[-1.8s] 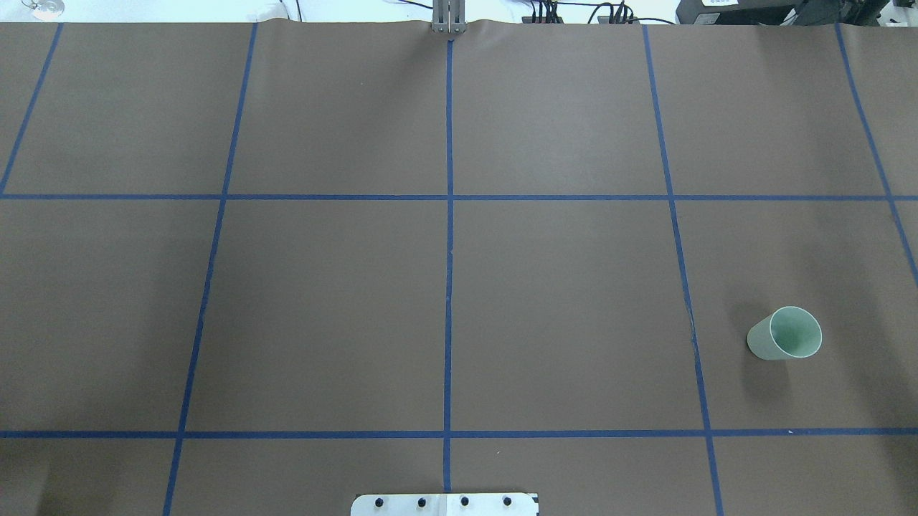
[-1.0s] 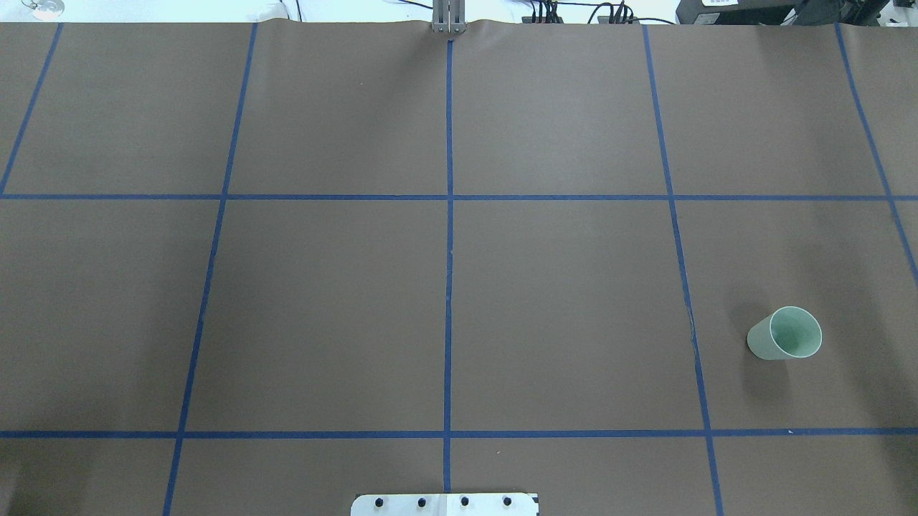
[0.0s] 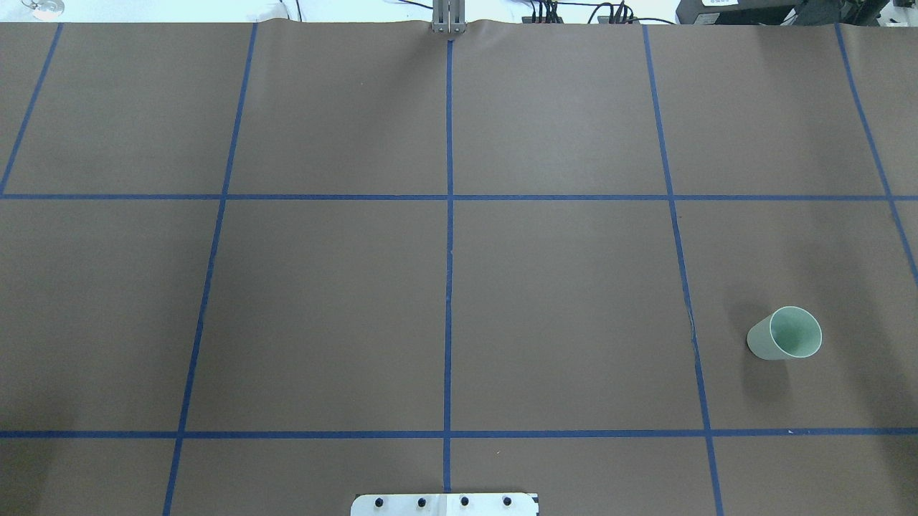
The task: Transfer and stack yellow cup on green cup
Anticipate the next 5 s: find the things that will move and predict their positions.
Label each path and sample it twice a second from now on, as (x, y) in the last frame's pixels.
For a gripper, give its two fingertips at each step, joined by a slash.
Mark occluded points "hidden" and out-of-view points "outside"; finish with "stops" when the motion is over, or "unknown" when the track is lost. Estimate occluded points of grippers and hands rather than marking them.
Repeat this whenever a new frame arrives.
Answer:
yellow cup: hidden hidden hidden hidden hidden hidden (103, 52) (168, 88) (220, 111) (259, 150) (287, 187)
robot's left gripper: outside outside outside outside outside outside (72, 29)/(112, 36) (189, 83)/(214, 98) (246, 101)/(263, 124) (277, 131)/(285, 161) (314, 176)/(318, 209)
robot's right gripper: outside outside outside outside outside outside outside (910, 163)/outside (732, 109)/(781, 115) (562, 132)/(614, 139) (407, 198)/(467, 209)

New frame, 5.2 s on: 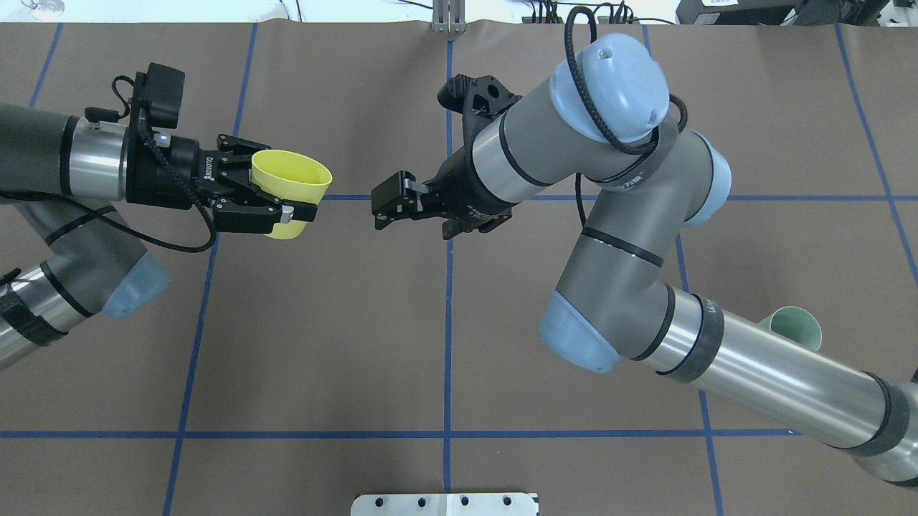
yellow cup: (290, 191) (266, 191) (251, 205) (280, 219) (314, 256) (335, 277) (349, 288) (358, 297) (367, 304) stops
robot's left gripper: (312, 177)/(316, 210) (287, 177)/(295, 206) (268, 192)/(278, 217) (299, 208)/(311, 232) (337, 247)/(349, 275) (352, 261)/(362, 296) (368, 269)/(377, 308) (377, 280)/(386, 319) (386, 287)/(395, 326) stops
robot's right gripper: (379, 222)/(441, 231) (356, 245)/(420, 254) (363, 246)/(425, 256) (366, 246)/(428, 256) (369, 240)/(429, 251) (373, 247)/(431, 258) (371, 264)/(428, 275) (369, 272)/(421, 281) (370, 274)/(415, 282) stops

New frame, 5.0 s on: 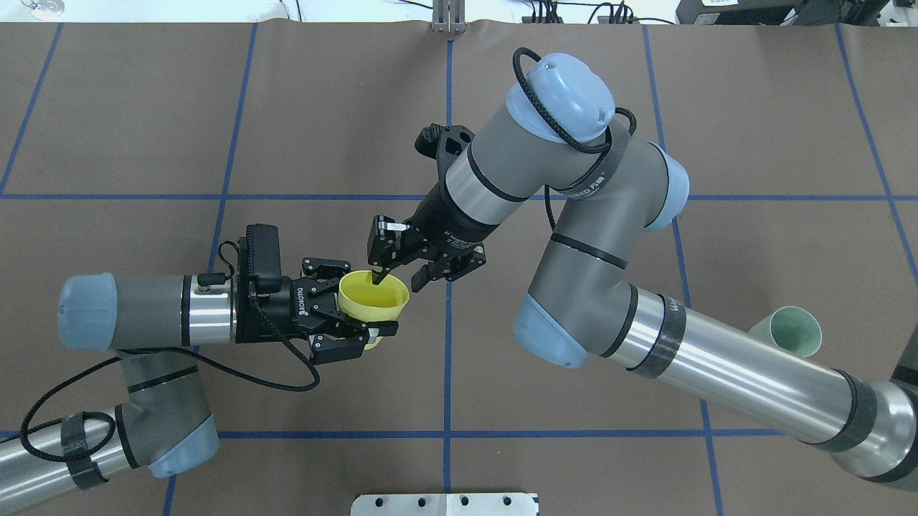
yellow cup: (372, 305) (373, 305) (373, 305) (374, 305) (376, 306) (377, 307) (381, 308) (437, 259) (513, 189) (598, 123) (692, 134)
robot's left gripper: (389, 288)/(398, 327) (391, 288)/(400, 327) (391, 287)/(400, 326) (392, 287)/(401, 327) (392, 288)/(401, 327) (392, 288)/(401, 327) (383, 281)/(395, 336) (380, 280)/(392, 334) (369, 256)/(386, 307) (307, 174)/(339, 213) (200, 100)/(247, 131)
robot's right gripper: (376, 279)/(411, 286) (378, 282)/(414, 289) (377, 295)/(412, 301) (383, 305)/(406, 309) (396, 312)/(405, 313) (400, 313)/(405, 314) (402, 314)/(406, 314) (448, 275)/(451, 276) (534, 195)/(536, 196) (619, 115)/(621, 116) (714, 134)/(716, 134)

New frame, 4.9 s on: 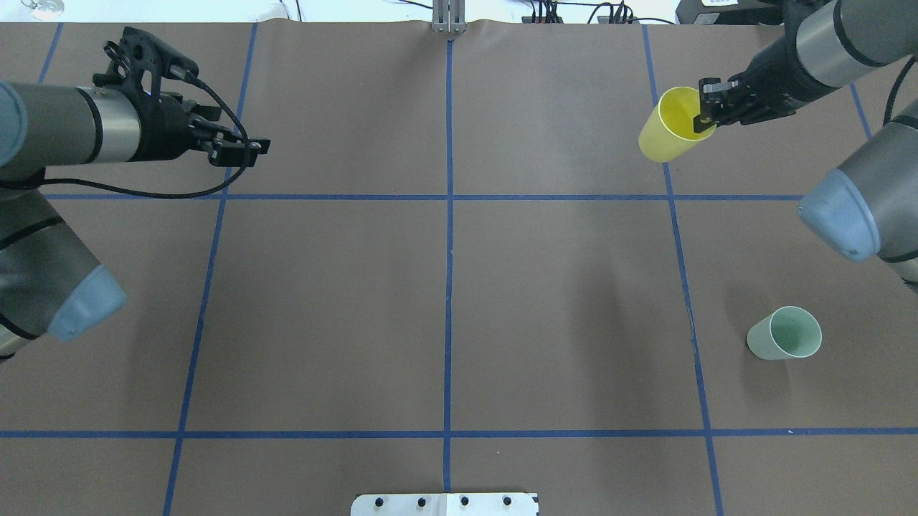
yellow cup: (674, 125) (758, 173) (795, 218) (800, 259) (799, 287) (808, 299) (809, 307) (802, 316) (795, 334) stops
robot's left gripper: (225, 114)/(269, 146) (36, 41)/(92, 81) outside outside outside outside outside outside outside outside outside
robot's right gripper: (695, 126)/(698, 126) (782, 169)/(785, 169) (819, 213)/(822, 212) (817, 257)/(819, 256) (816, 284)/(819, 283) (827, 294)/(829, 293) (828, 301)/(830, 301) (816, 307)/(819, 306) (794, 304)/(836, 294) (839, 255)/(896, 244) outside

